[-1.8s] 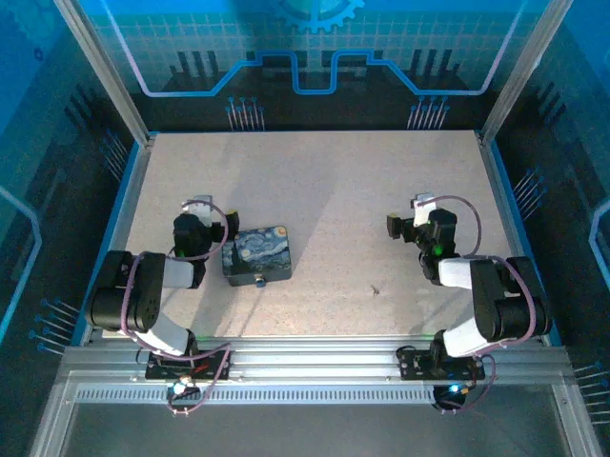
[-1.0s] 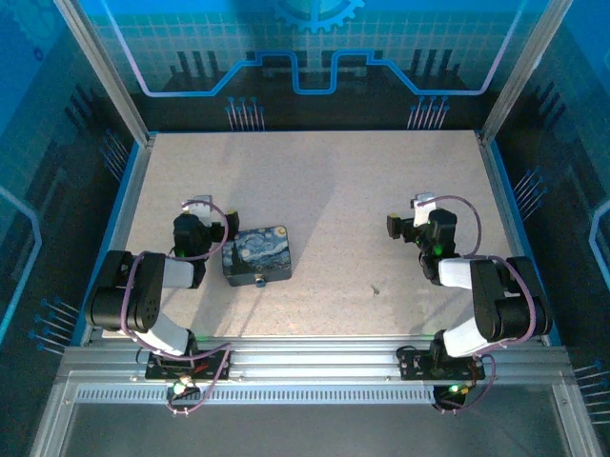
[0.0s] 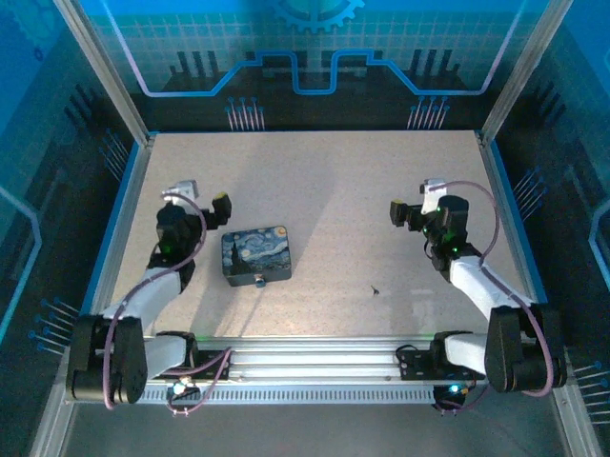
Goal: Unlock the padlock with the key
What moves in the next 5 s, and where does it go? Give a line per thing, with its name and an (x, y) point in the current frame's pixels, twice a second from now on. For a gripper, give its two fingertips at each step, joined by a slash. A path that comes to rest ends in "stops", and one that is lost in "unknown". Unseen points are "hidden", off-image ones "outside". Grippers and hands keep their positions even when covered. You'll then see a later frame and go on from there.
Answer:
Starry Night tin box: (256, 256) (256, 256) (260, 256) (279, 243) (298, 228) (304, 224) (310, 220) stops
small blue padlock: (259, 281) (259, 281) (263, 281) (280, 268) (297, 251) (301, 247) (305, 243) stops
robot's left gripper: (189, 197)/(221, 194) (198, 226)/(225, 209) (221, 258)/(244, 240) (244, 252)/(269, 237) (275, 220)/(299, 207) (282, 205)/(307, 195) (273, 222)/(299, 214) (278, 248)/(304, 240) stops
robot's right gripper: (397, 202)/(430, 199) (332, 213)/(356, 211) (276, 251)/(297, 249) (284, 239)/(304, 240) (313, 217)/(333, 222) (330, 219)/(355, 223) (358, 249)/(382, 248) (367, 286)/(388, 286) (372, 291)/(384, 292) (377, 295)/(380, 295) (381, 291)/(381, 291)

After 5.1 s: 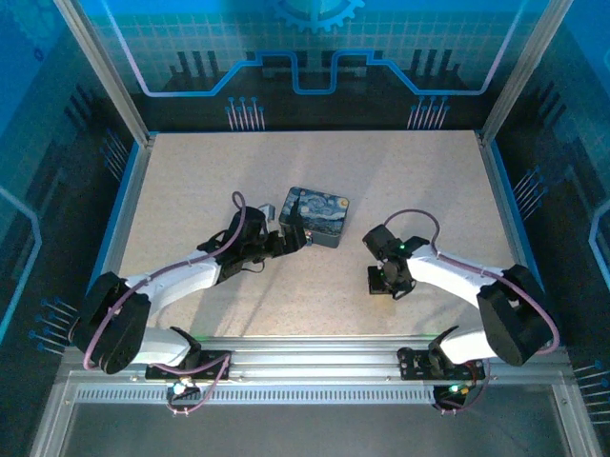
small metal key: hidden hidden hidden (329, 227) (322, 229) (319, 231) (319, 231) (317, 211) (317, 207) stops
robot's left gripper: (278, 245)/(303, 237) (281, 245)/(303, 232) (294, 241)/(307, 216) (315, 238)/(317, 211) (327, 236)/(325, 214) (324, 228)/(324, 223) (323, 226)/(323, 225) (318, 201)/(318, 201) (317, 192)/(317, 192) stops
robot's right gripper: (381, 288)/(381, 288) (373, 267)/(374, 267) (357, 246)/(357, 246) (335, 230)/(335, 230) (324, 232)/(325, 232) (325, 236)/(325, 236) (328, 238)/(331, 235) (338, 218)/(344, 212) (323, 215)/(326, 211) (318, 207)/(320, 205) (317, 206)/(318, 205)

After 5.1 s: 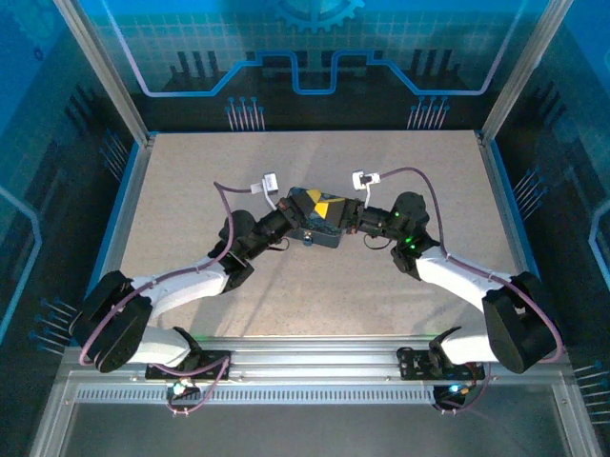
small metal key: (317, 203) (318, 207) (321, 214) hidden hidden hidden hidden (312, 216) stops
robot's left gripper: (319, 193)/(319, 193) (313, 198)/(318, 194) (286, 206)/(297, 190) (291, 225)/(300, 210) (298, 223)/(301, 217) (301, 215)/(301, 215) (302, 201)/(302, 201) (310, 205)/(310, 205) stops
robot's right gripper: (317, 206)/(318, 205) (322, 211)/(322, 211) (326, 217)/(326, 217) (315, 219)/(315, 219) (309, 221)/(309, 221) (311, 233)/(318, 217) (332, 216)/(342, 199) (321, 222)/(321, 210) (315, 224)/(315, 217) (313, 219)/(313, 216) (313, 217)/(313, 217)

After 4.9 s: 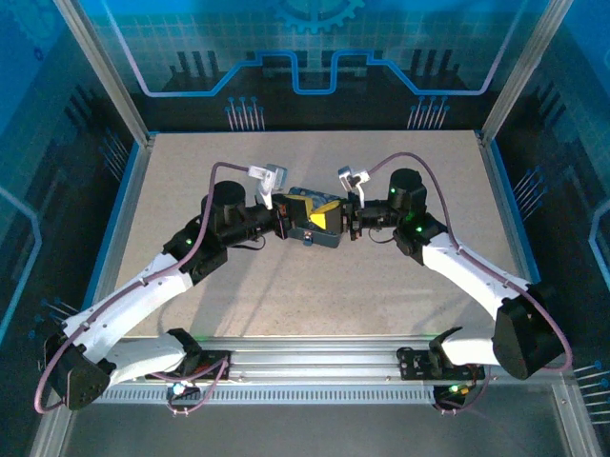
robot's left gripper: (311, 202)/(311, 202) (281, 198)/(306, 206) (270, 234)/(298, 237) (280, 241)/(304, 242) (285, 239)/(306, 241) (290, 244)/(308, 247) (291, 245)/(308, 248) (299, 238)/(314, 241) (302, 237)/(314, 240) (307, 239)/(315, 241) (310, 239)/(315, 240)
robot's right gripper: (313, 217)/(313, 217) (318, 218)/(318, 218) (322, 216)/(322, 216) (321, 217)/(321, 217) (323, 221)/(323, 221) stops

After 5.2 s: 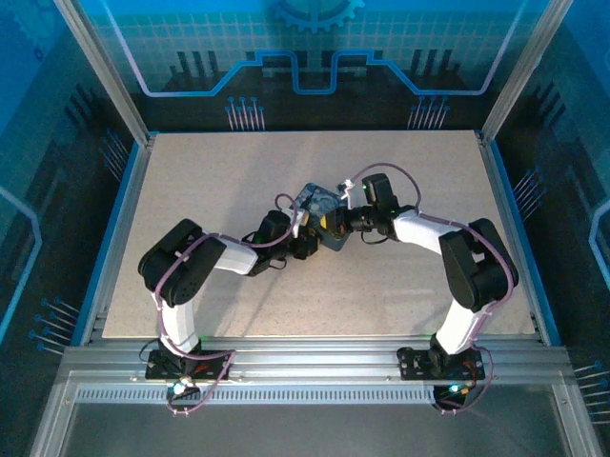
small metal key: (319, 222) (333, 214) (338, 250) (335, 257) (333, 256) (332, 255) (332, 253) (331, 251) stops
robot's right gripper: (323, 222)/(323, 222) (336, 218)/(336, 218) (343, 253)/(343, 253) (337, 261)/(337, 261) (338, 262)/(338, 262) (335, 259)/(335, 259) (335, 258)/(335, 258) (335, 257)/(335, 257) stops

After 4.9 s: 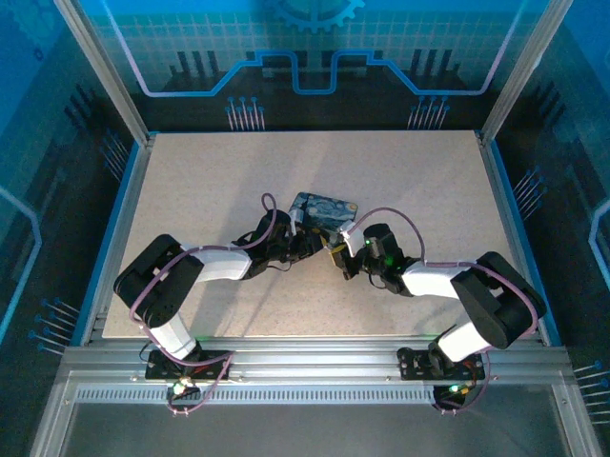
robot's left gripper: (320, 246)/(323, 244) (320, 246)/(323, 244) (320, 246)/(324, 245) (321, 247)/(324, 245) (321, 247)/(324, 245) (320, 246)/(324, 245) (320, 245)/(324, 244) (319, 241)/(322, 239) (319, 241)/(322, 239) (316, 249)/(325, 244) (300, 252)/(311, 243)

